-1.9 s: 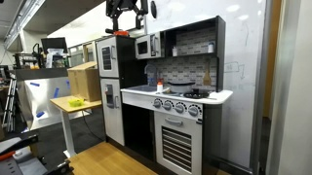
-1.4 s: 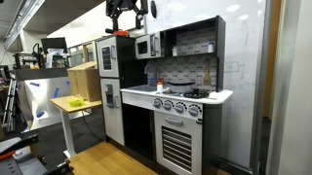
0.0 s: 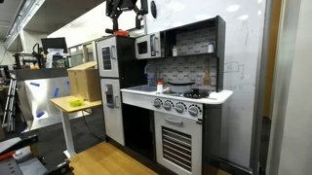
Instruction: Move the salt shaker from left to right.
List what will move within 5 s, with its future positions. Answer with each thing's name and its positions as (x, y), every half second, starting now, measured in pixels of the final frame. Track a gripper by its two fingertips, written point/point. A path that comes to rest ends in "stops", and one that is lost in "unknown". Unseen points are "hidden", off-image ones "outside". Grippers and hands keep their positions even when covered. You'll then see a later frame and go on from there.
gripper: (138, 29)/(117, 31) (137, 33)/(117, 34) (135, 56)/(119, 56) (135, 70)/(122, 69) (152, 75)/(141, 74) (154, 75)/(143, 75) (155, 76)/(144, 76) (161, 81)/(150, 80) (164, 84)/(153, 83) (162, 87)/(151, 85) (164, 89)/(153, 87)

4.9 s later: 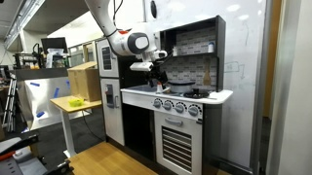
white salt shaker with red cap: (160, 87) (159, 87) (160, 87) (166, 83) (170, 77) (173, 73) (180, 68) (191, 70) (202, 79) (211, 86) (214, 90)
gripper: (164, 88)/(153, 87) (163, 90)/(156, 89) (163, 90)/(159, 90) (170, 87)/(166, 87) (174, 81)/(169, 80) (177, 76)/(172, 76) (184, 71)/(179, 71) (196, 72)/(190, 72) (209, 83)/(203, 82) (217, 93)/(211, 92) (219, 97)/(213, 95)

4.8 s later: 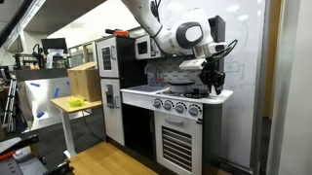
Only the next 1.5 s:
gripper: (219, 95)/(213, 94) (219, 98)/(211, 96) (221, 94)/(206, 91) (213, 80)/(200, 79)

